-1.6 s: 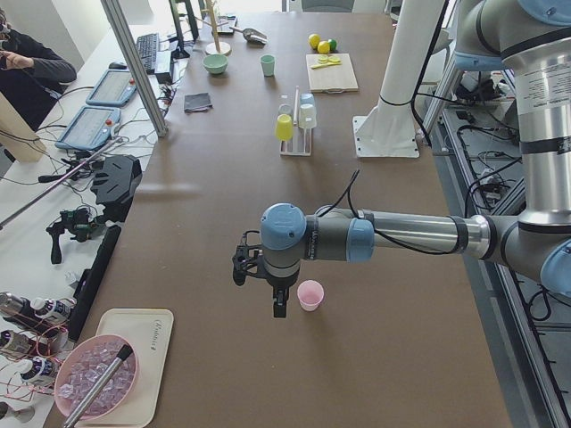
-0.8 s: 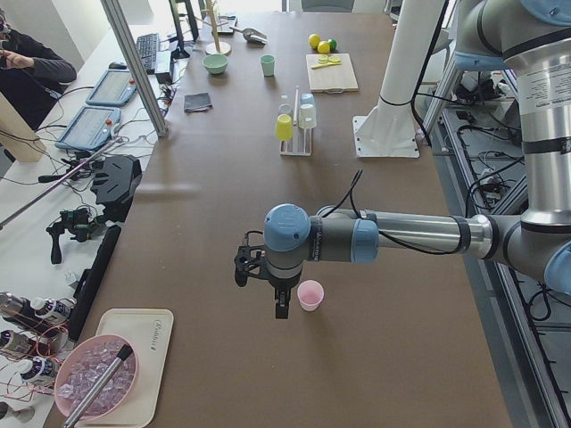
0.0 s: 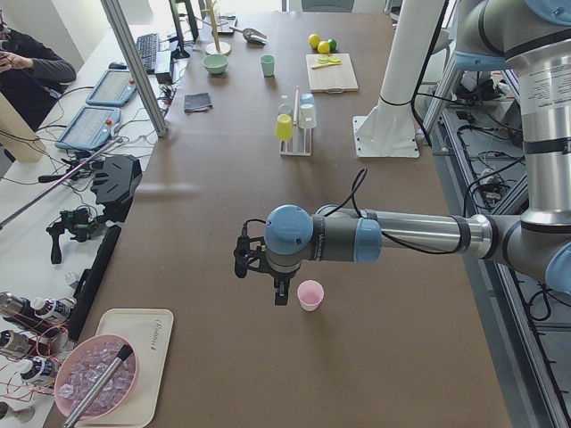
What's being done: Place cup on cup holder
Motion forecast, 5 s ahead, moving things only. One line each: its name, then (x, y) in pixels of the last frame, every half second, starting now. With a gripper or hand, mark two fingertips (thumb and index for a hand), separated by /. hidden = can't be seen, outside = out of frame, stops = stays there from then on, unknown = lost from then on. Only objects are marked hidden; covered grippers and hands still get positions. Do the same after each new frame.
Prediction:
person's hand: (3, 53)/(3, 59) (3, 54)/(2, 61) (3, 56)/(2, 63) (5, 57)/(5, 65) (7, 58)/(7, 68) (9, 59)/(10, 70) (10, 59)/(11, 71) (9, 62)/(9, 74) (5, 68)/(2, 78) stops
robot's left gripper: (280, 295)/(282, 262) (272, 294)/(275, 260) (251, 287)/(259, 256) (243, 273)/(260, 252) (247, 269)/(267, 254) (252, 267)/(274, 258) (270, 267)/(294, 261) (285, 270)/(311, 266) (288, 280)/(315, 277) (292, 285)/(319, 283) (296, 290)/(324, 288)
robot's right gripper: (295, 1)/outside outside (290, 1)/outside (288, 4)/outside (284, 9)/(286, 2) (280, 19)/(280, 12) (278, 30)/(277, 21) (276, 35)/(272, 25) (265, 39)/(259, 28) (260, 42)/(255, 31) (259, 48)/(253, 38)

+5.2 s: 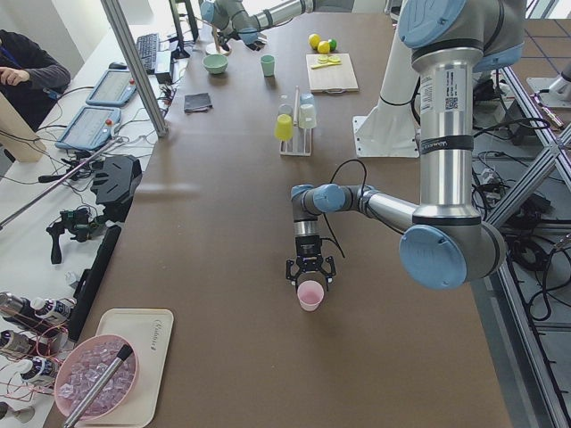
pink cup: (310, 295) (312, 297) (312, 297) (312, 297) (312, 298) (307, 290) (301, 281) (284, 256) (273, 244) (266, 240) (260, 236)
robot's left gripper: (298, 293)/(326, 292) (300, 299)/(328, 297) (299, 302)/(327, 300) (300, 307)/(328, 305) (300, 306)/(327, 305) (302, 305)/(323, 304) (292, 291)/(314, 291) (271, 265)/(293, 265) (258, 243)/(280, 244) (247, 242)/(268, 241) (246, 242)/(265, 238)
robot's right gripper: (260, 51)/(253, 41) (265, 58)/(256, 49) (267, 60)/(257, 52) (268, 62)/(257, 55) (268, 65)/(257, 57) (269, 66)/(258, 58) (271, 68)/(261, 61) stops

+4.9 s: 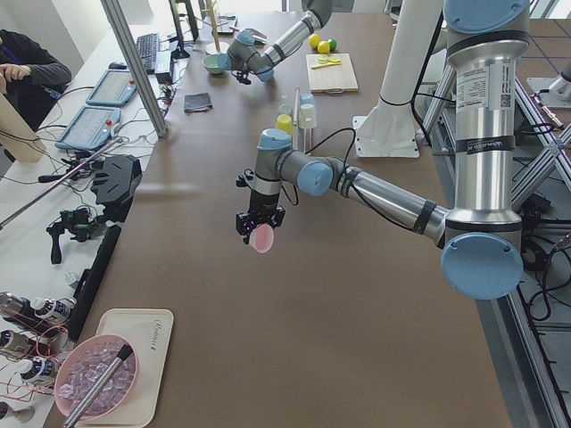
pink cup: (260, 237) (255, 227) (246, 214) (236, 199) (248, 168) (268, 137) (285, 119) (303, 102) (306, 103) (303, 108) (303, 111)
green cup: hidden (257, 57) (251, 57) (243, 58) (236, 57) (234, 57) (239, 58) (244, 60) (252, 68) (259, 74) (265, 81)
robot's left gripper: (247, 243)/(266, 239) (242, 233)/(259, 225) (230, 231)/(247, 223) (223, 211)/(241, 204) (230, 170)/(248, 165) (267, 134)/(285, 132) (294, 105)/(311, 104) (303, 91)/(320, 92) (304, 95)/(320, 95) (300, 101)/(315, 100) (299, 105)/(314, 105)
robot's right gripper: (273, 68)/(264, 64) (268, 62)/(259, 57) (256, 60)/(247, 55) (248, 64)/(239, 59) (244, 59)/(235, 54) (241, 62)/(231, 57) (240, 60)/(230, 56) (248, 62)/(238, 59) (258, 73)/(247, 72) (265, 77)/(253, 75) (270, 85)/(258, 81)

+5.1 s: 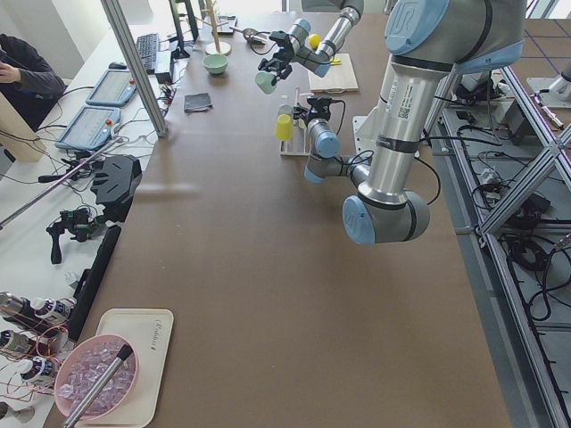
pink cup: (303, 111) (303, 112) (303, 113) (304, 114) (304, 115) (305, 119) (305, 124) (306, 125) hidden hidden hidden
green cup: (266, 82) (272, 87) (278, 91) (281, 90) (283, 88) (285, 93) (285, 99) stops
person's hand: (2, 63)/(0, 70) (2, 62)/(0, 70) (2, 61)/(0, 70) (2, 61)/(0, 70) (2, 60)/(0, 69) (2, 59)/(0, 68) (2, 59)/(0, 68) (2, 58)/(0, 65) (3, 56)/(0, 61) stops
robot's left gripper: (298, 105)/(314, 106) (299, 107)/(314, 107) (300, 107)/(315, 108) (300, 109)/(315, 109) (300, 108)/(316, 109) (298, 108)/(319, 108) (298, 108)/(319, 109) (299, 106)/(320, 106) (287, 117)/(309, 116) (273, 156)/(294, 153) (276, 203)/(295, 192)
robot's right gripper: (271, 86)/(258, 82) (277, 92)/(264, 88) (282, 95)/(269, 91) (285, 95)/(272, 91) (288, 93)/(275, 89) (291, 90)/(276, 85) (292, 88)/(275, 83) (288, 81)/(271, 77) (280, 66)/(265, 63) (273, 52)/(265, 49) (265, 32)/(265, 24)

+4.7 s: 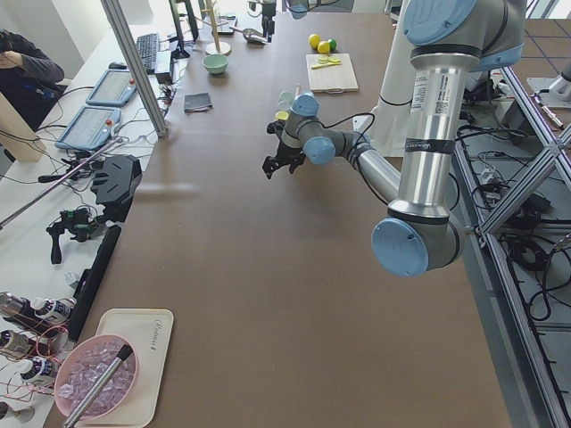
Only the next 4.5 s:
robot's left gripper: (270, 175)/(290, 170) (278, 211)/(296, 197) (279, 245)/(291, 224) (295, 300)/(294, 269) (292, 305)/(287, 271) (272, 294)/(273, 261) (270, 295)/(271, 262) (266, 296)/(268, 262) (252, 301)/(255, 267) (248, 301)/(251, 267)
robot's right gripper: (270, 46)/(265, 41) (266, 28)/(267, 19) (270, 19)/(274, 11) (276, 15)/(280, 7) stops

